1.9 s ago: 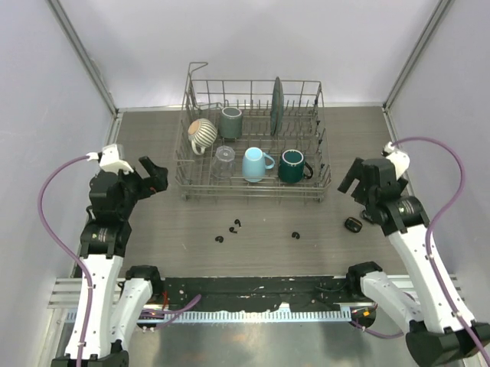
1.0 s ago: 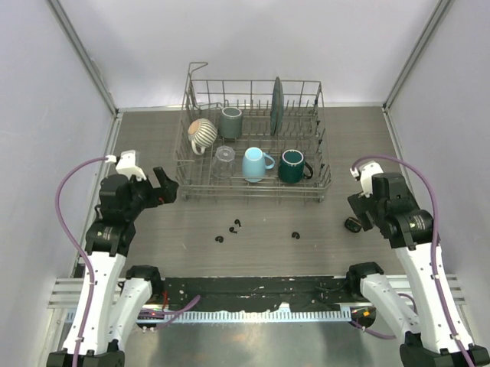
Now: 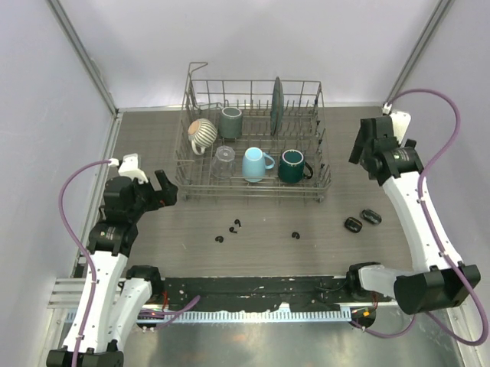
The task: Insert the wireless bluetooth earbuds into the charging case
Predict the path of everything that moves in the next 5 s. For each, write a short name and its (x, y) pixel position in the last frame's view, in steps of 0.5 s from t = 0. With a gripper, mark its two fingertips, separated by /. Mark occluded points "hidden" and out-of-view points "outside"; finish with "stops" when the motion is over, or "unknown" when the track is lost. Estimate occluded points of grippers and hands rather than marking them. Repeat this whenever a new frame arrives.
robot's left gripper: (150, 192)/(176, 187) (147, 193)/(173, 187) (142, 194)/(169, 186) (140, 196)/(167, 187) (140, 197)/(166, 188) (140, 197)/(166, 188) (142, 198)/(168, 190) stops
robot's right gripper: (365, 158)/(396, 168) (363, 171)/(374, 198) (364, 163)/(374, 190) (371, 182)/(370, 204) (372, 189)/(370, 209) (370, 196)/(368, 214) (377, 198)/(372, 215) (381, 201)/(375, 218) (383, 200)/(376, 217) (382, 205)/(375, 222) (380, 212)/(373, 229)

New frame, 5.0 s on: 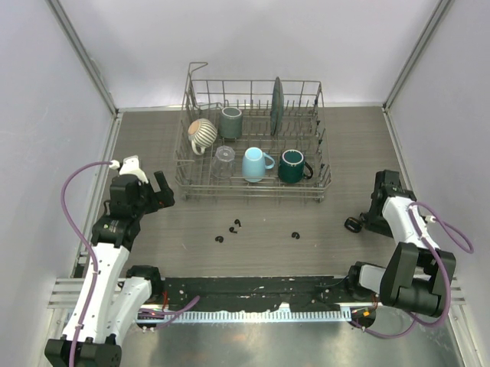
black charging case: (369, 218) (369, 218) (369, 218) (370, 213) (368, 187) (329, 156) (288, 150) (273, 151) (272, 150) (271, 149) (261, 144)
robot's left gripper: (145, 199)/(172, 191) (145, 199)/(172, 192) (147, 199)/(173, 192) (147, 193)/(173, 185) (157, 176)/(180, 172) (200, 158)/(220, 157) (239, 154)/(261, 158) (255, 152)/(274, 156) (260, 150)/(277, 154) (266, 145)/(277, 148) (269, 148)/(274, 150)
robot's right gripper: (380, 211)/(373, 228) (377, 212)/(371, 229) (379, 216)/(373, 231) (379, 218)/(375, 228) (378, 184)/(377, 195) (341, 136)/(341, 146) (289, 142)/(290, 151) (280, 140)/(281, 149) (279, 139)/(279, 148) (278, 139)/(278, 149) (276, 137)/(279, 155)

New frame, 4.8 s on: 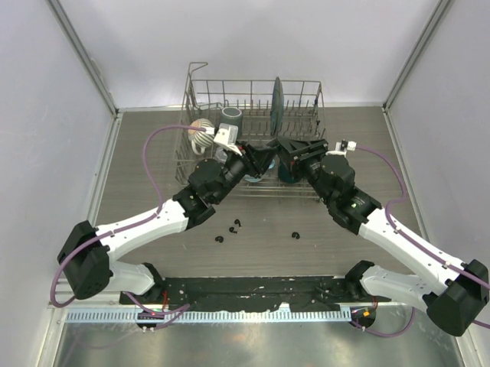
black charging case: (270, 148) (246, 138) (255, 153) stops
robot's left gripper: (270, 146)/(276, 148) (244, 140)/(249, 142) (252, 153)/(256, 157) (254, 153)/(258, 158) (255, 154)/(258, 158) (255, 154)/(258, 159) (254, 153)/(259, 159) (251, 151)/(258, 161) (254, 150)/(260, 158) (257, 152)/(260, 157) (258, 152)/(261, 157)
robot's right gripper: (277, 140)/(277, 149) (281, 131)/(288, 150) (261, 143)/(266, 164) (256, 148)/(260, 169) (257, 144)/(259, 165) (258, 148)/(259, 160) stops

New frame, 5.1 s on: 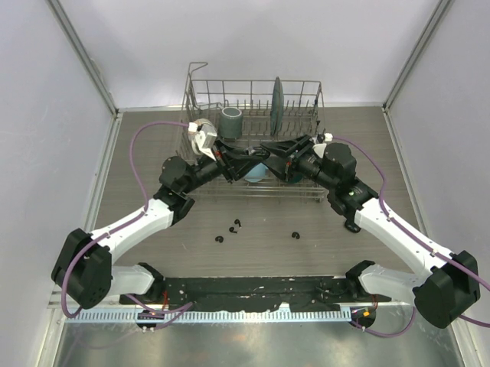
black charging case: (259, 153) (257, 154) (244, 162) (247, 166) (247, 165) (248, 172) (244, 168) (241, 163) stops
robot's left gripper: (258, 153)/(261, 158) (256, 154)/(260, 158) (242, 163)/(245, 167) (246, 167)/(249, 172) (249, 168)/(251, 173) (250, 176)/(251, 182) (242, 168)/(245, 174) stops
robot's right gripper: (261, 146)/(260, 158) (258, 145)/(259, 166) (265, 160)/(278, 165) (256, 173)/(272, 172) (254, 170)/(268, 171) (250, 160)/(261, 165) (256, 158)/(263, 165) (250, 165)/(256, 173) (247, 166)/(250, 174) stops

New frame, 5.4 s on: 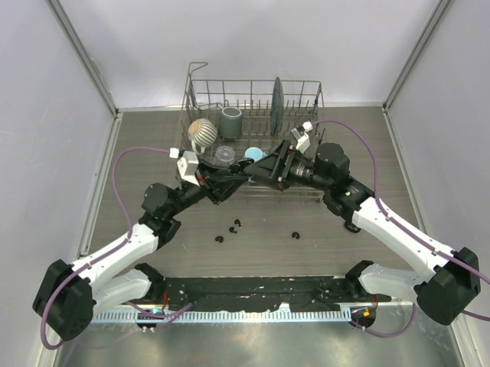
black charging case: (240, 166) (230, 178) (220, 193) (216, 195) (214, 195) (216, 195) (217, 196) stops
robot's left gripper: (243, 170)/(246, 176) (230, 180)/(233, 187) (221, 197)/(224, 204) (217, 198)/(220, 204) (216, 198)/(219, 203) (218, 198)/(221, 203) (219, 199)/(222, 204) stops
robot's right gripper: (245, 170)/(252, 177) (270, 181)/(281, 184) (295, 226)/(310, 230) (298, 233)/(308, 236) (300, 228)/(308, 231) (297, 235)/(304, 238) (296, 232)/(301, 235) (296, 230)/(301, 234) (296, 230)/(301, 233) (296, 233)/(299, 235) (293, 238)/(295, 240)

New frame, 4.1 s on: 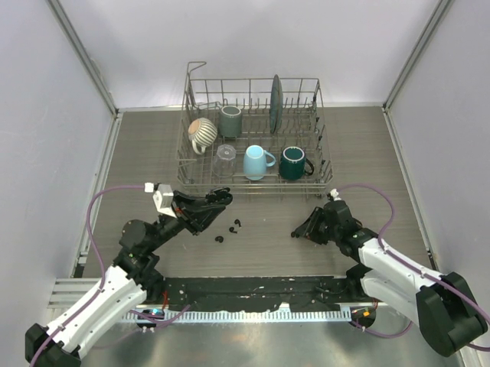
black earbud: (295, 235) (293, 237) (290, 239) (289, 238) (288, 238) (287, 239) (285, 239) (284, 239) (282, 240) (280, 240) (278, 240)
robot's right gripper: (297, 231)/(301, 233) (296, 234)/(298, 236) (291, 237)/(295, 240) (288, 233)/(295, 237) (289, 233)/(296, 236) (285, 233)/(291, 235) (285, 235)/(290, 237) (283, 236)/(289, 238) (282, 237)/(286, 238) (278, 237)/(284, 238) (282, 238)/(283, 238)

